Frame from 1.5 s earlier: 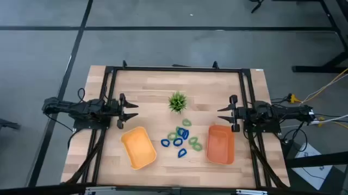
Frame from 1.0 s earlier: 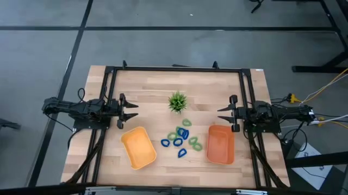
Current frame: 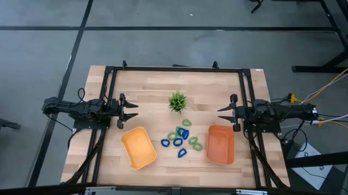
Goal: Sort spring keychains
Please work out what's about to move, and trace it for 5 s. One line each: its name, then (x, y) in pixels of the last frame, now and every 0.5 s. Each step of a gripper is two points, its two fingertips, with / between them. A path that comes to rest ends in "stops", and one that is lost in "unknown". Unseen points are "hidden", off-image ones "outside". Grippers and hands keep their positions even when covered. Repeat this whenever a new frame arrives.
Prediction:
robot's right gripper: (218, 117)/(217, 111) (212, 114)/(212, 108) (198, 120)/(197, 114) (191, 124)/(190, 119) (189, 122)/(188, 117) (186, 121)/(186, 116) (187, 120)/(187, 116) (187, 122)/(187, 118) (187, 120)/(187, 120) (187, 121)/(187, 121) (187, 123)/(187, 123)

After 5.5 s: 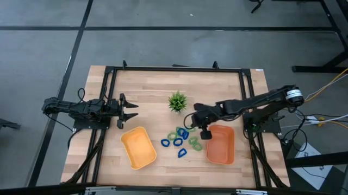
green spring keychain: (191, 129) (199, 133) (207, 137) (213, 137) (213, 137) (214, 138) (215, 137) stops
robot's right gripper: (191, 126)/(191, 126) (198, 132)/(198, 132) (208, 136)/(208, 136) (212, 135)/(212, 135) (214, 135)/(214, 135) (216, 136)/(216, 136) (215, 134)/(215, 134) (215, 134)/(215, 132) (212, 134)/(212, 132) (205, 136)/(205, 134) (195, 133)/(194, 126)

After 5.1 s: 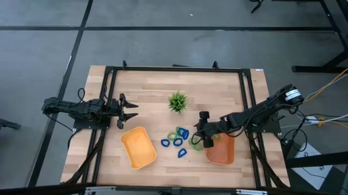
green spring keychain: (193, 141) (193, 141) hidden hidden hidden hidden hidden hidden hidden hidden (199, 146)
robot's right gripper: (194, 134)/(193, 126) (189, 138)/(187, 131) (189, 143)/(186, 136) (193, 145)/(190, 138) (193, 145)/(190, 138) (189, 147)/(187, 140) (190, 145)/(188, 138) (190, 142)/(189, 140) (190, 142)/(189, 141) (192, 144)/(192, 143) (196, 148)/(195, 147)

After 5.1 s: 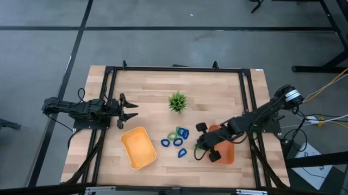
green spring keychain: (199, 146) (201, 144) (209, 141) (218, 138) (221, 137) (222, 137) (221, 138) (218, 141) (216, 143) stops
robot's right gripper: (196, 147)/(196, 146) (199, 145)/(198, 144) (207, 140)/(206, 139) (214, 138)/(214, 137) (218, 138)/(219, 137) (220, 137)/(220, 136) (221, 138)/(221, 137) (218, 139)/(219, 137) (216, 141)/(216, 138) (211, 139)/(211, 135) (210, 140)/(210, 136)

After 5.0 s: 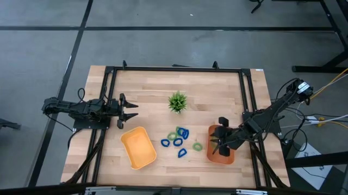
robot's right gripper: (210, 140)/(210, 136) (201, 139)/(201, 135) (191, 141)/(189, 137) (182, 141)/(181, 137) (175, 143)/(173, 139) (171, 141)/(169, 137) (171, 139)/(169, 135) (171, 139)/(170, 137) (172, 140)/(171, 139) (175, 141)/(175, 141) (178, 147)/(177, 147)

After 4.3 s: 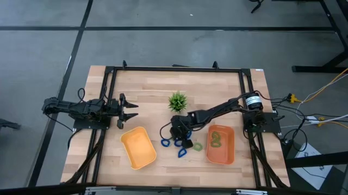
green spring keychain: (175, 135) (177, 139) (179, 143) (182, 141) (190, 141) (199, 138) (207, 131) (214, 128) (215, 129) (217, 132) (217, 134)
robot's right gripper: (174, 140)/(174, 140) (177, 145)/(176, 145) (178, 149)/(178, 149) (182, 144)/(182, 144) (189, 143)/(189, 143) (197, 141)/(197, 141) (205, 132)/(205, 132) (213, 130)/(213, 130) (215, 131)/(215, 130) (216, 135)/(216, 135) (218, 139)/(218, 139)

